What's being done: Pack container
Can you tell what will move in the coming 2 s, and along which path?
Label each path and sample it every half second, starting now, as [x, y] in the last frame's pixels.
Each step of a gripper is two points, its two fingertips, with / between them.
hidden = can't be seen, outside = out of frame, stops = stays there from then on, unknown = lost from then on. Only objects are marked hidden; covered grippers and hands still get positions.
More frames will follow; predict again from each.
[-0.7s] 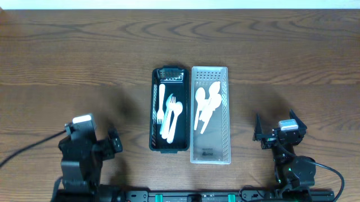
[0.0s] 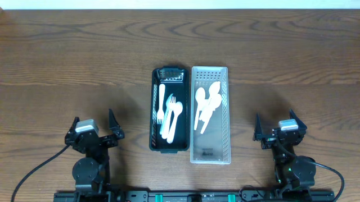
robot's left gripper: [79, 117]/[110, 110] [93, 115]/[123, 114] stops

